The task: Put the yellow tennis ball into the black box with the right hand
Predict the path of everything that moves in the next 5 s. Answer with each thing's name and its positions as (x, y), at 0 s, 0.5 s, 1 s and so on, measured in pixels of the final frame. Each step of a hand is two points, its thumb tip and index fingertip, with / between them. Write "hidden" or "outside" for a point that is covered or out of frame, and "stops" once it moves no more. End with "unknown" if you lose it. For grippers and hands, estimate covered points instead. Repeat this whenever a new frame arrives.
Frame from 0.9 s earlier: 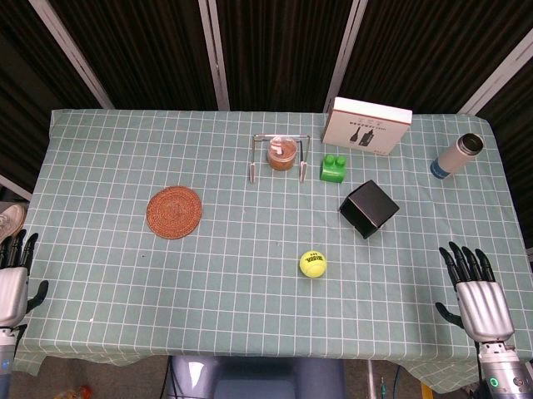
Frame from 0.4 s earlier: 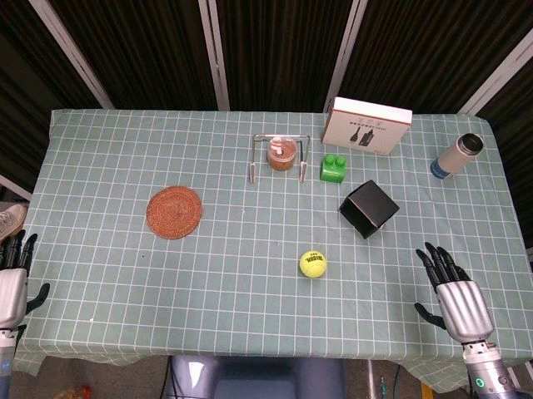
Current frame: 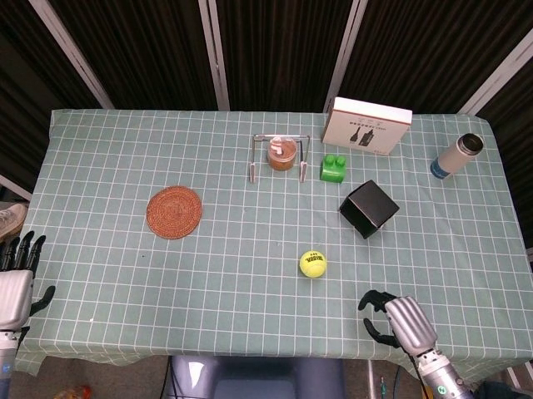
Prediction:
yellow tennis ball: (313, 264) (313, 264) (313, 264) (313, 264) (313, 264) (313, 264) (320, 258) (323, 247) (329, 236) (340, 227) (352, 219)
right robot hand: (365, 319)/(360, 308) (323, 332)/(316, 324) (296, 310)/(290, 298) (280, 296)/(274, 282) (281, 300)/(274, 286) (286, 298)/(278, 286) (295, 291)/(287, 278) (305, 281)/(297, 267) (311, 271)/(307, 251) (317, 259)/(317, 236) (325, 248)/(326, 226)

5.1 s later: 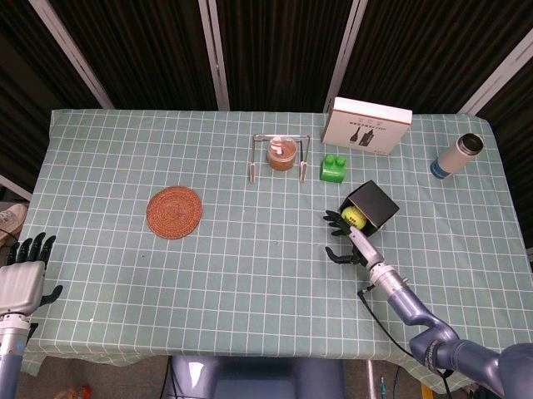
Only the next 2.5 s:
yellow tennis ball: (354, 218) (361, 211) (365, 207) stops
right robot hand: (326, 247)/(328, 224) (335, 243)/(334, 212) (340, 241)/(340, 208) (341, 260)/(339, 223) (365, 287)/(362, 244) (401, 294)/(401, 249)

